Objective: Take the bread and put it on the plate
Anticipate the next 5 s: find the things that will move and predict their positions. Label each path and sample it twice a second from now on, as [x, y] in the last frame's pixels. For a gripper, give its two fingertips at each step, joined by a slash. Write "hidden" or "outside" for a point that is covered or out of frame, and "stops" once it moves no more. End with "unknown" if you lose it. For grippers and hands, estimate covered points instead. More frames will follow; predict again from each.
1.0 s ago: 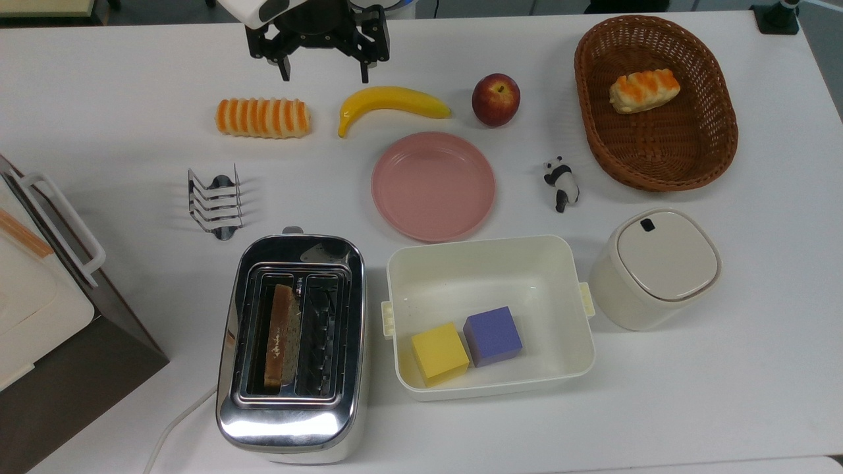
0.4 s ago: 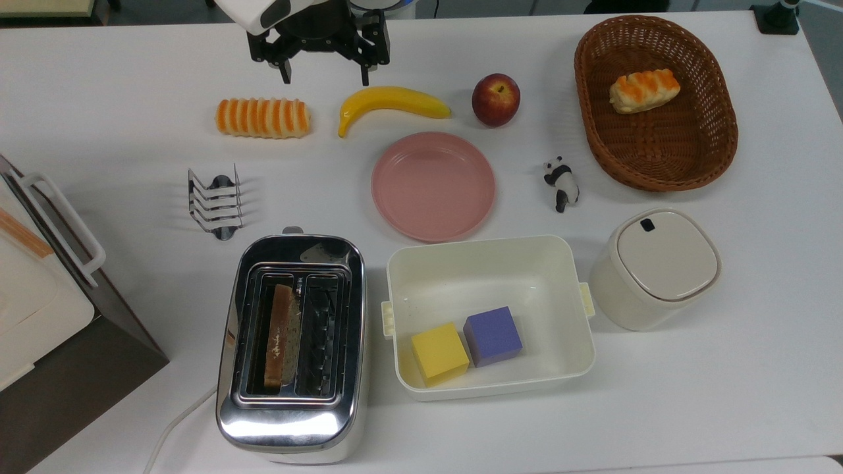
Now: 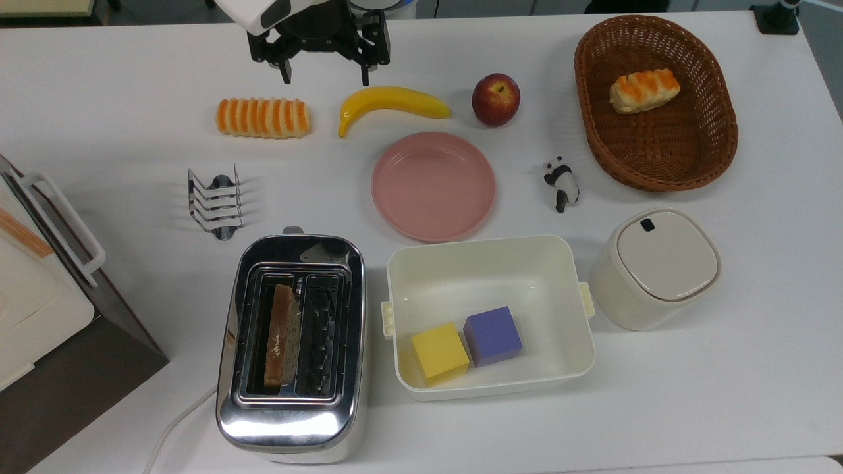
slice of brown bread: [282, 336] [282, 336] [282, 336] [282, 336] [282, 336] [282, 336] [282, 336] [282, 336] [268, 326] [248, 282] [297, 203]
gripper: [291, 78]/[363, 80] [292, 85]/[363, 87] [292, 88]/[363, 90] [289, 124]/[362, 125] [275, 168]/[350, 171] [237, 229]/[318, 236] [239, 269]/[316, 276] [255, 298]/[308, 302] [271, 305]/[280, 305] [244, 267]/[254, 269] [290, 169]/[299, 170]

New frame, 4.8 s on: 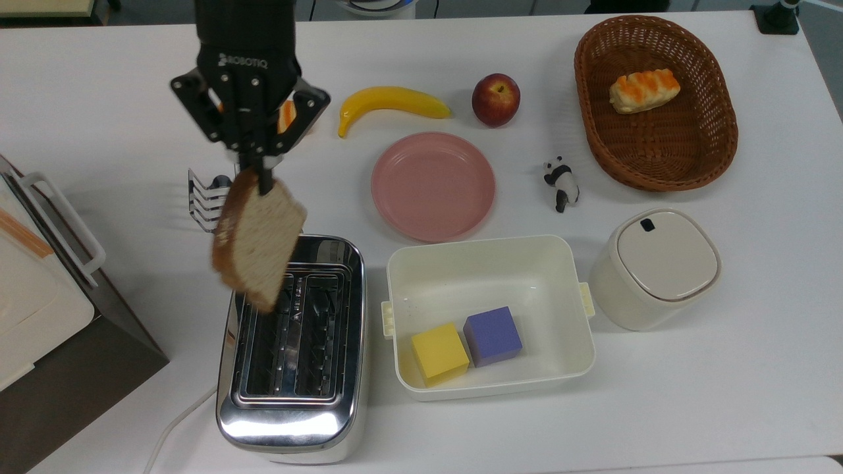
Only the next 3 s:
slice of brown bread: [258, 241] [372, 132] [394, 140] [404, 145] [410, 157] [448, 178] [447, 176]
gripper: [247, 192]/[257, 194] [361, 97]/[369, 97] [387, 111]/[395, 110] [408, 126]/[415, 125] [387, 134]/[416, 127] [389, 130]/[446, 119] [352, 116]/[420, 112]

